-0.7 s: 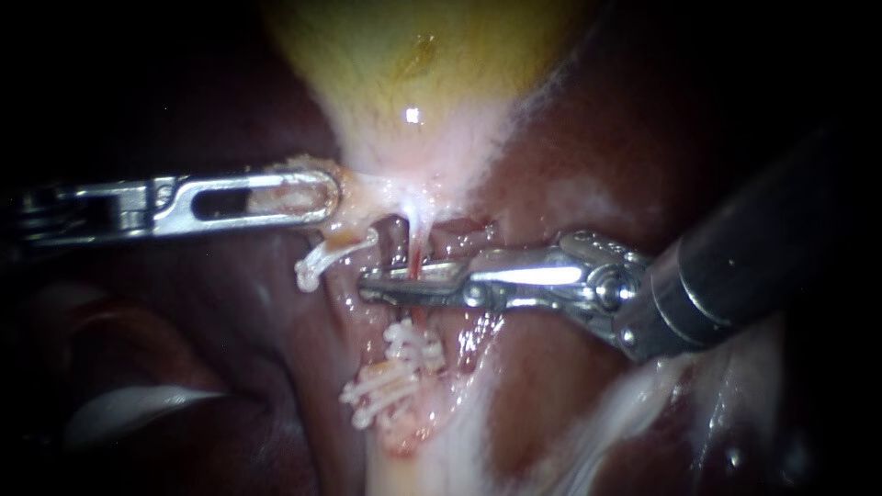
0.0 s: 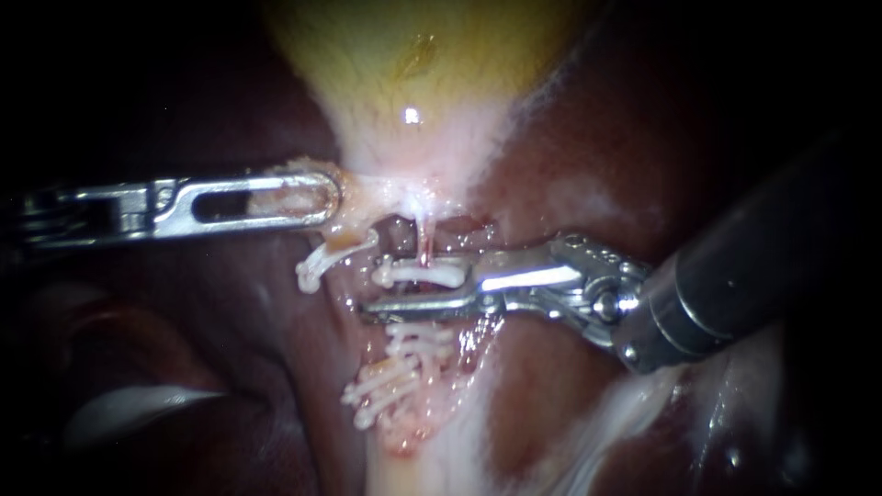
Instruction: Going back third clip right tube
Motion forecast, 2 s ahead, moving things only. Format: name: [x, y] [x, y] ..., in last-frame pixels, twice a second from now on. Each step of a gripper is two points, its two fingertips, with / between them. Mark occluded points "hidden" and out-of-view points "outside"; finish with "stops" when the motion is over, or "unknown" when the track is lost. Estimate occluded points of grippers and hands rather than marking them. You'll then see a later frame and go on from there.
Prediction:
left gripper: [339, 196]/[335, 186] [339, 197]/[335, 188] [339, 199]/[335, 189] [340, 201]/[336, 191] [362, 204]/[357, 194]
right gripper: [380, 265]/[361, 310] [426, 251]/[414, 312] [472, 238]/[467, 315] [509, 232]/[509, 320] [527, 236]/[529, 327]

